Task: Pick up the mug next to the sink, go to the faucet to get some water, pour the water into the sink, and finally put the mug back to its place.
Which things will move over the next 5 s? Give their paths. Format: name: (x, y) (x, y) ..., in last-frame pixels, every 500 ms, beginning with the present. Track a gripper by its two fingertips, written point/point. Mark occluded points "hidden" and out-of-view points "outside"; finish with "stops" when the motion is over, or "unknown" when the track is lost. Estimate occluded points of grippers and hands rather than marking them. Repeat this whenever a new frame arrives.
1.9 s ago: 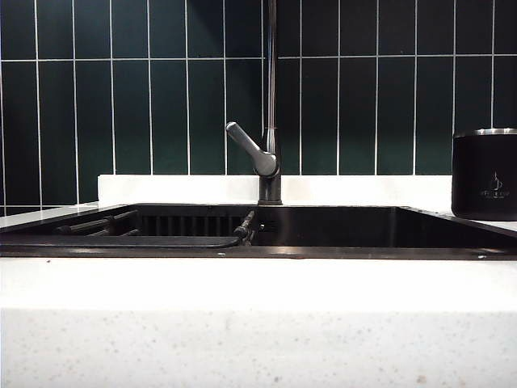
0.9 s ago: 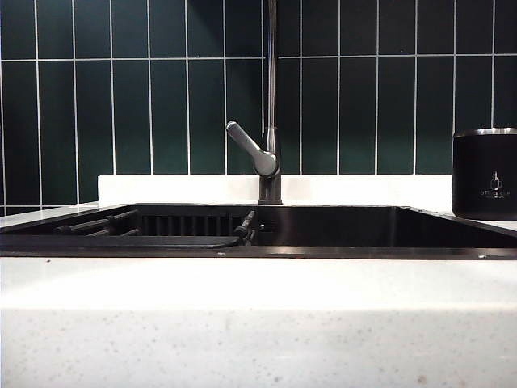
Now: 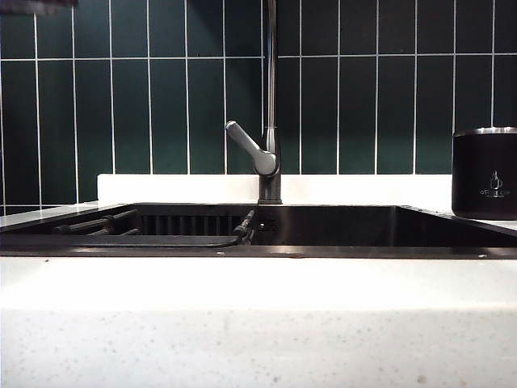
black mug with steel rim: (489, 174) (489, 174) (489, 174) (489, 174) (491, 173) (490, 173) (490, 173) (488, 173) (485, 172) (482, 166) (400, 127)
robot's left gripper: outside (75, 71)/(93, 65) (96, 88)/(113, 86) (120, 97)/(135, 96) (120, 93)/(137, 91) (129, 116)/(146, 113) (130, 116)/(146, 114) (132, 116)/(149, 113) (134, 117)/(150, 114) (138, 116)/(153, 113) (163, 110)/(175, 105)
robot's right gripper: outside outside outside outside outside outside outside outside outside outside (442, 111)/(444, 110)

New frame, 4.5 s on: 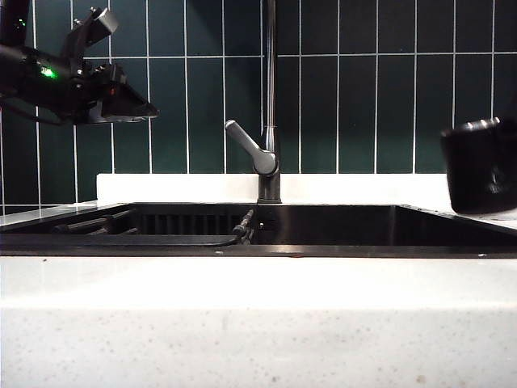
black mug with steel rim: (482, 166) (394, 123) (353, 82) (303, 79) (276, 53) (271, 52) (271, 58) (273, 62) (274, 71) (275, 75) (276, 79)
robot's left gripper: (139, 116)/(154, 112) (167, 108)/(178, 103) (205, 112)/(213, 107) (228, 131)/(235, 126) (230, 132)/(238, 128) (238, 122)/(244, 118) (242, 121)/(246, 114) (244, 123)/(246, 115) (241, 125)/(246, 120) (240, 133)/(245, 128) (232, 134)/(242, 131)
robot's right gripper: outside (433, 110)/(435, 110) (385, 74)/(387, 74) (337, 91)/(338, 92) (308, 67)/(310, 68) (306, 67)/(308, 68) (304, 72)/(306, 73) (305, 74)/(306, 75) (306, 83)/(307, 84) (306, 84)/(308, 84) (307, 88)/(308, 89)

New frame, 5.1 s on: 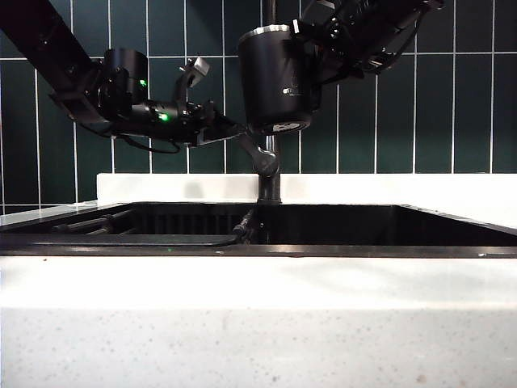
black mug with steel rim: (276, 80) (327, 106) (364, 141) (389, 138) (388, 123) (388, 114) (390, 119) (401, 118) (444, 118) (460, 148) (471, 164)
robot's left gripper: (232, 132)/(242, 129) (224, 79)/(232, 71) (209, 84)/(218, 73) (205, 88)/(215, 76) (203, 98)/(214, 85) (202, 99)/(213, 86) (203, 100)/(213, 87) (202, 105)/(212, 93) (216, 74)/(225, 63) (207, 64)/(213, 57) (206, 49)/(212, 41)
robot's right gripper: (307, 88)/(308, 89) (345, 100)/(346, 100) (369, 115)/(370, 113) (371, 109)/(371, 107) (357, 92)/(357, 89) (358, 86)/(357, 83) (361, 90)/(360, 88) (418, 100)/(420, 98) (486, 101)/(488, 100) (505, 139)/(507, 139) (515, 154)/outside

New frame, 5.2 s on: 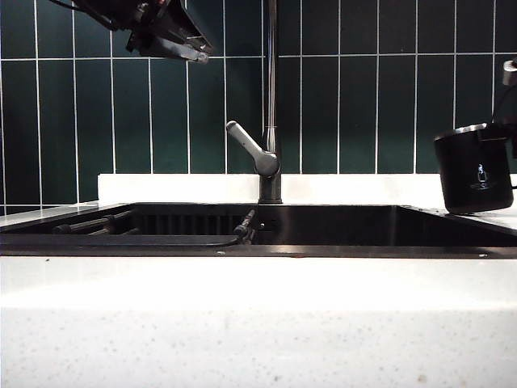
robot's left gripper: (203, 56)/(209, 48) (189, 56)/(195, 48) (183, 42)/(189, 33) outside outside outside outside outside outside outside outside

